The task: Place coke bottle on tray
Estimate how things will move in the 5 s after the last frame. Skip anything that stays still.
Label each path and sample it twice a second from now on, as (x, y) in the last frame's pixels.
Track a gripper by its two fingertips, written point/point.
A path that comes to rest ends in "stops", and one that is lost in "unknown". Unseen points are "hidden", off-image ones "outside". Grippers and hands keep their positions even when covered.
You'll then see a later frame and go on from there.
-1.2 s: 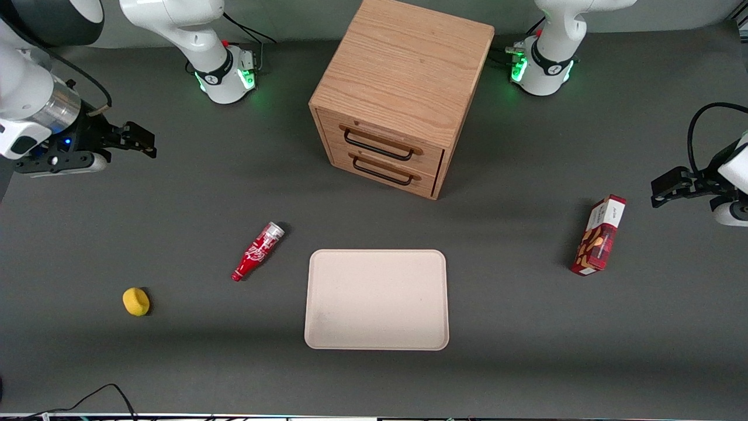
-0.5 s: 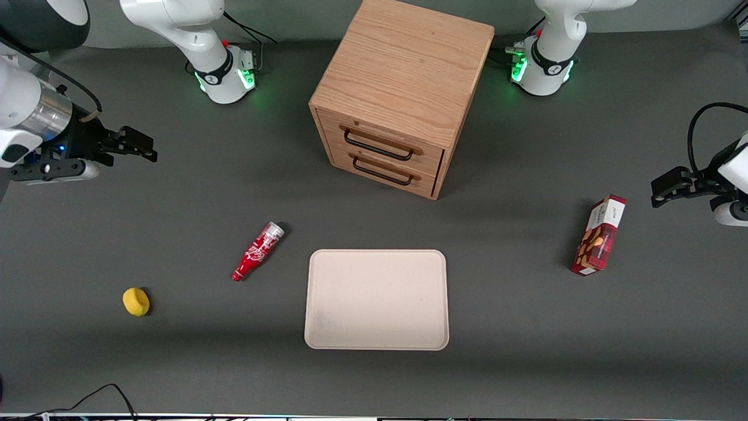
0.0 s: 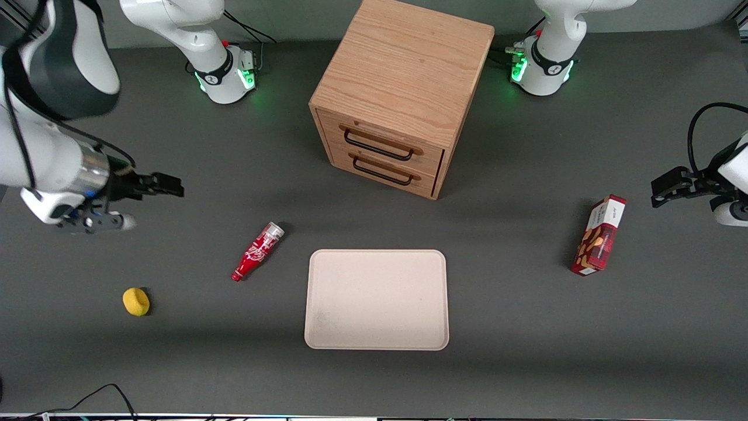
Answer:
red coke bottle: (258, 250) (258, 250) (258, 250) (258, 250) (258, 250) (258, 251) (256, 250) (245, 241) (194, 213) (188, 210) (259, 253)
gripper: (145, 197)/(183, 194) (213, 227)/(243, 240) (230, 232)/(251, 252) (244, 238)/(262, 259) (252, 240)/(271, 260) (258, 244)/(269, 256) (258, 245)/(269, 256) (244, 232)/(257, 245) (197, 198)/(216, 211) (167, 190)/(188, 201) (267, 249)/(289, 254)

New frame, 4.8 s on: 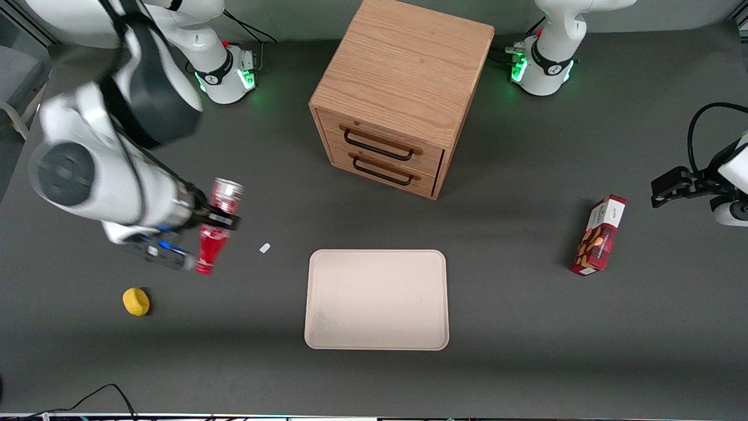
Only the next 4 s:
red coke bottle: (217, 226) (302, 281) (314, 293) (320, 300) stops
gripper: (213, 215)/(236, 223) (292, 271)/(312, 273) (311, 290)/(330, 289) (310, 296)/(329, 296) (301, 299)/(330, 301) (299, 299)/(331, 301) (278, 285)/(313, 288) (224, 240)/(262, 243) (153, 189)/(193, 190)

